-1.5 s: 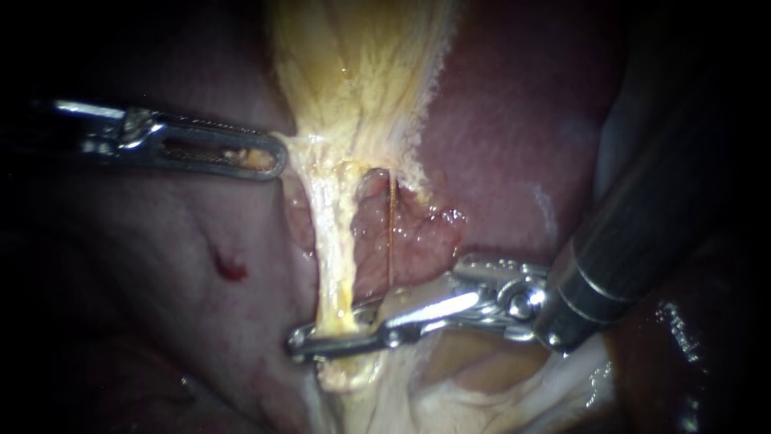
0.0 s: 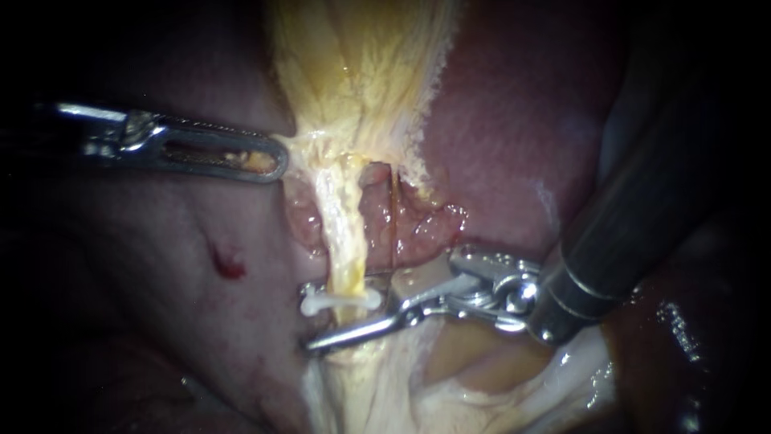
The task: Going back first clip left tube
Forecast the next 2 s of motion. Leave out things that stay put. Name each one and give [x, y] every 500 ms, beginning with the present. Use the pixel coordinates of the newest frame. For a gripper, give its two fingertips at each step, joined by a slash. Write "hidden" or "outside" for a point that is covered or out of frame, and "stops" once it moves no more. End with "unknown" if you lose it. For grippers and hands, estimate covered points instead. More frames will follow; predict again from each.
right gripper: [302, 289]/[307, 347] [333, 270]/[338, 331] [364, 250]/[368, 316] [411, 227]/[417, 296] [455, 209]/[463, 281]

